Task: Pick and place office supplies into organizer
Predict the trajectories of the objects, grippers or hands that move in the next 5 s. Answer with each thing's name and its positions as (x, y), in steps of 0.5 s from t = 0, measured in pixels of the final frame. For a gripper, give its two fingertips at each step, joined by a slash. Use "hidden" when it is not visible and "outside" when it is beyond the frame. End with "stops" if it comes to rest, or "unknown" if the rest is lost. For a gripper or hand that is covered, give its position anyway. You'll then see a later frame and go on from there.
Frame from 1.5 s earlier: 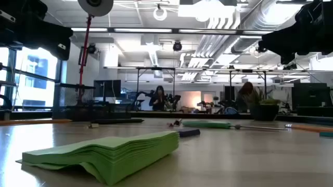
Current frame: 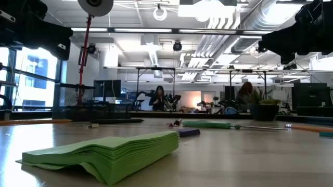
robot's left gripper: (72, 33)/(72, 33) (72, 33)/(71, 33) (72, 33)/(72, 33) (71, 33)/(71, 33) (77, 31)/(77, 31) (84, 26)/(84, 26) (97, 16)/(97, 16) (93, 29)/(93, 29) (92, 32)/(92, 32) stops
robot's right gripper: (261, 38)/(258, 43) (261, 39)/(258, 44) (261, 41)/(258, 45) (261, 28)/(258, 32) (259, 31)/(257, 35) (256, 37)/(256, 41) (240, 52)/(240, 53) (213, 81)/(215, 81) (200, 115)/(201, 113) (204, 124)/(205, 121) (204, 127)/(206, 125)

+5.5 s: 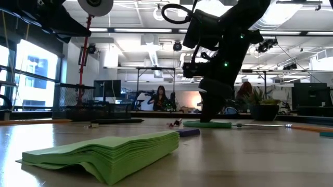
green-handled scissors: (229, 125) (191, 84) (149, 54) (111, 41) (84, 42) (82, 58) (70, 82) (61, 84) stops
robot's left gripper: (90, 35)/(90, 35) (90, 28)/(90, 28) (78, 15)/(78, 15) (67, 6)/(67, 6) outside outside stops
robot's right gripper: (203, 127)/(204, 125) (179, 81)/(180, 81) (133, 22)/(136, 25) (99, 23)/(102, 25) (80, 28)/(84, 30) (78, 48)/(82, 49) (75, 54)/(82, 56) (75, 52)/(82, 54) (116, 69)/(116, 70) (113, 102)/(109, 98) (108, 110)/(105, 108)

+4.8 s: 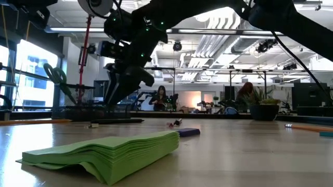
robot's left gripper: (57, 1)/(57, 0) (68, 12)/(68, 12) (82, 39)/(82, 39) (74, 56)/(74, 56) (65, 68)/(65, 68) (70, 69)/(69, 69) (86, 63)/(84, 63) (104, 96)/(91, 100) (119, 90)/(110, 91) (102, 107)/(90, 108) (98, 126)/(86, 129)
robot's right gripper: (109, 106)/(105, 103) (111, 103)/(108, 100) (162, 98)/(160, 98) (181, 73)/(178, 75) (184, 49)/(181, 51) (206, 45)/(204, 47) (220, 63)/(219, 65) (211, 56)/(209, 58) (210, 62)/(208, 63) (206, 62)/(204, 64) (205, 59)/(203, 61)

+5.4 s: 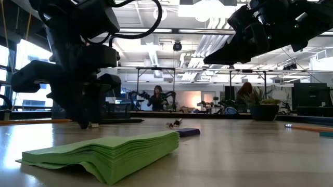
robot's left gripper: (102, 125)/(90, 128) (101, 125)/(89, 128) (94, 127)/(91, 127) (93, 126)/(91, 126) (92, 106)/(92, 106) (100, 111)/(97, 111) (100, 115)/(98, 115) (98, 118)/(97, 118) (95, 127)/(94, 127) (92, 127)/(91, 127) (91, 126)/(91, 126)

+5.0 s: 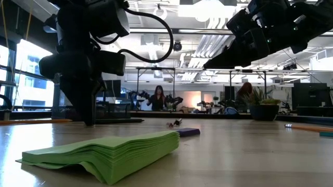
beige binder clip: (87, 125) (83, 119) (80, 99) hidden hidden hidden hidden hidden hidden hidden hidden
robot's left gripper: (91, 126)/(91, 126) (86, 116)/(86, 116) (82, 94)/(82, 94) (82, 100)/(82, 100) (85, 100)/(84, 102) (115, 93)/(114, 93) (128, 63)/(127, 61) (100, 61)/(96, 57) (95, 61)/(90, 57) stops
robot's right gripper: (206, 65)/(204, 67) (206, 65)/(204, 67) (206, 66)/(204, 67) (207, 69)/(205, 70) (207, 69)/(205, 70) (209, 72)/(206, 73) (185, 84)/(181, 85) (167, 114)/(162, 113) (170, 123)/(164, 121) (169, 123)/(164, 122) (171, 126)/(166, 124)

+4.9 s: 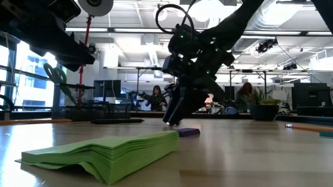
robot's left gripper: (94, 62)/(90, 59) (92, 66)/(88, 63) (93, 47)/(89, 43) (82, 37)/(77, 33) (77, 17)/(72, 12) (77, 15)/(72, 9) (76, 29)/(71, 23) (74, 33)/(70, 29) (74, 35)/(70, 30) (75, 30)/(70, 24) (75, 32)/(71, 27)
robot's right gripper: (171, 125)/(165, 123) (170, 128)/(167, 127) (145, 100)/(144, 99) (110, 68)/(110, 68) (89, 79)/(90, 79) (87, 79)/(89, 78) (122, 103)/(120, 104) (120, 119)/(118, 118) (120, 125)/(120, 124) (125, 113)/(125, 113) (119, 108)/(119, 107)

